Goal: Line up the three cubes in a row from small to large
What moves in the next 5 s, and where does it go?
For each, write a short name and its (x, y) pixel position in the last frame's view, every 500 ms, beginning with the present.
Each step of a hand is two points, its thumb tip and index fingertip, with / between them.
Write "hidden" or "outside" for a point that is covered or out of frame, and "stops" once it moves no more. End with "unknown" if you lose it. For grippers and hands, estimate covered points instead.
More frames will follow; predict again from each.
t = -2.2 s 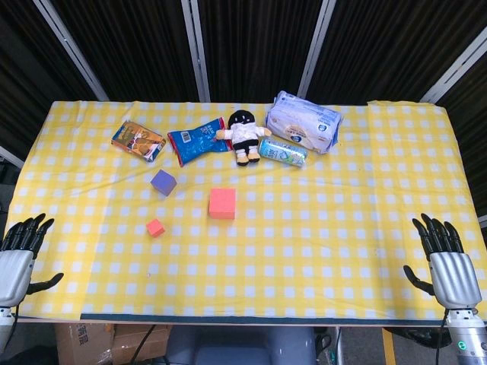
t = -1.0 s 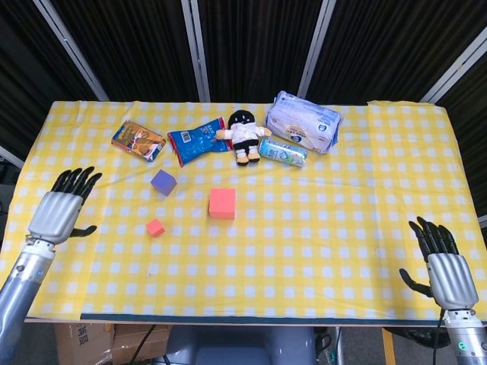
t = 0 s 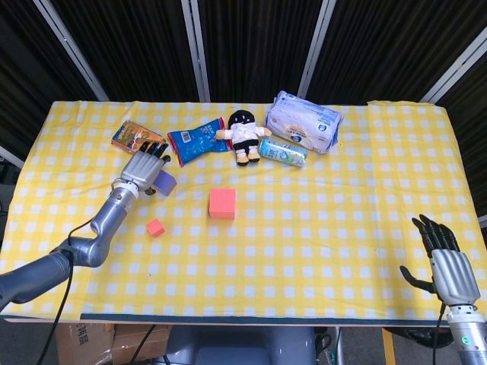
purple cube: (164, 182) (164, 183) (175, 190) (180, 200) (185, 203) (193, 204) (198, 204) stops
left robot hand: (154, 192)/(169, 158) (157, 193)/(169, 168) (169, 199)/(177, 176) (173, 210)/(180, 186) (179, 215)/(184, 190) (187, 216)/(191, 191) (194, 216)/(197, 191) (196, 217)/(200, 189) (196, 217)/(199, 186) (181, 222)/(188, 190) (180, 230)/(189, 199)

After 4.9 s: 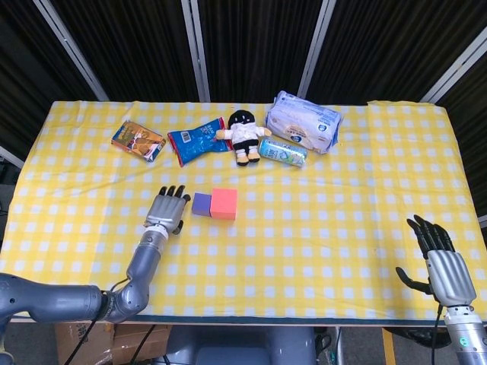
small orange cube: hidden (155, 228) (155, 228) (155, 228) (155, 228) (155, 228) (155, 228) (153, 227) (152, 211) (178, 205) (177, 203)
left robot hand: (180, 230)/(189, 198) (183, 232)/(193, 201) (175, 232)/(184, 200) (154, 236)/(163, 204) (142, 240)/(156, 212) (146, 236)/(168, 214) (149, 237)/(167, 217) (146, 233)/(162, 217) (147, 218)/(154, 200) (174, 214)/(177, 195) (173, 213)/(176, 193)

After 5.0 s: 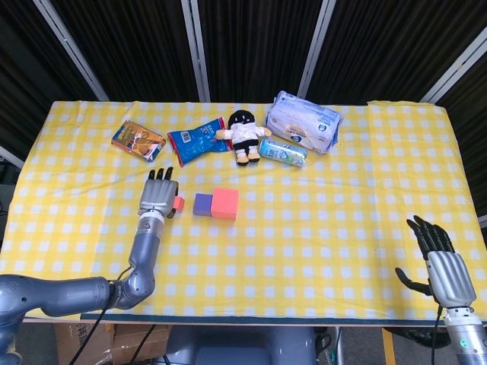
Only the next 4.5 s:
small orange cube: (177, 203) (183, 203) (187, 203) (190, 204) stops
left robot hand: (173, 213)/(176, 193) (179, 213)/(183, 193) (184, 214)/(188, 193) (188, 216)/(191, 192) (179, 219)/(184, 188) (167, 227)/(175, 197) (175, 230)/(183, 201) (177, 231)/(186, 201) (163, 232)/(172, 201) (121, 233)/(123, 184)

